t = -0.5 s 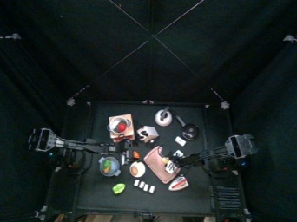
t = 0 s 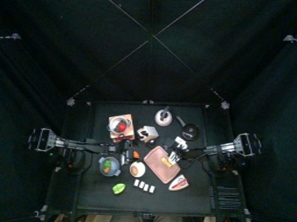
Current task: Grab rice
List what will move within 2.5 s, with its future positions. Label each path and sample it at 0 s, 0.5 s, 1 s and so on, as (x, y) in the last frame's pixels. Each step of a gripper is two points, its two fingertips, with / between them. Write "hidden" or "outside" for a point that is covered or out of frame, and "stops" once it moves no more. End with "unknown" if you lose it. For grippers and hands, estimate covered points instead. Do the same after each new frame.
robot's right gripper: (167, 156)/(172, 149) (173, 146)/(179, 140) (175, 143)/(181, 137) (176, 144)/(182, 138) stops

